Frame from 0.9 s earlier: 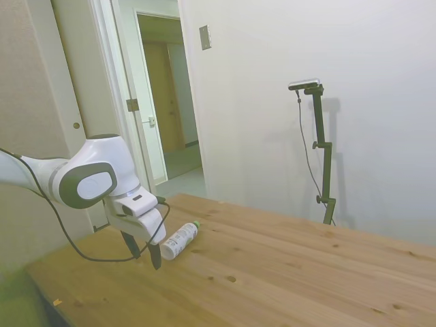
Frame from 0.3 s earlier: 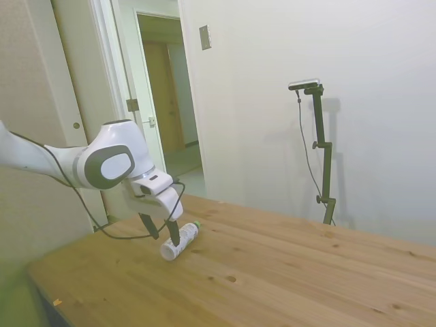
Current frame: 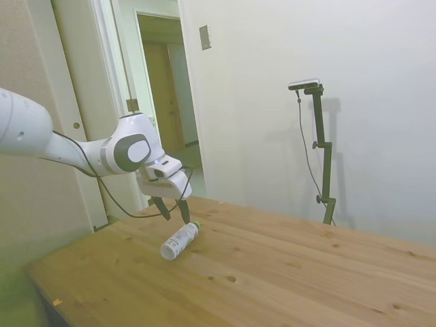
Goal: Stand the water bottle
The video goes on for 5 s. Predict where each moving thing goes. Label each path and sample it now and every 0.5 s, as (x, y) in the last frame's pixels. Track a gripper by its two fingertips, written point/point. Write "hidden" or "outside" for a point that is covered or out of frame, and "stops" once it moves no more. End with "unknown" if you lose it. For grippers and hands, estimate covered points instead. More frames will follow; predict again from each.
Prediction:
white water bottle with green cap: (180, 240) (180, 240) (180, 240) (180, 241) (180, 241) (182, 238) (189, 224) (196, 213) (200, 217) (225, 213) (241, 202)
gripper: (187, 222)/(169, 218) (200, 212)/(185, 210) (204, 223)/(190, 221) (206, 229)/(192, 226) (205, 230)/(195, 228) (205, 231)/(201, 229) (208, 210)/(205, 208) (213, 190)/(212, 189) (213, 190)/(212, 189) (229, 185)/(229, 183) (243, 176)/(243, 174)

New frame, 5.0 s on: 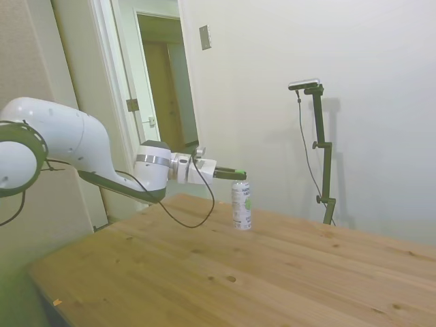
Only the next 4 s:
white water bottle with green cap: (241, 202) (248, 203) (250, 205) (250, 206) (249, 209) stops
gripper: (243, 176)/(243, 174) (248, 179)/(247, 177) (250, 181)/(250, 179) (250, 183)/(249, 181) (248, 182)/(248, 179) (245, 182)/(244, 176) (220, 180)/(216, 174) (195, 196)/(187, 189) (169, 215)/(156, 206)

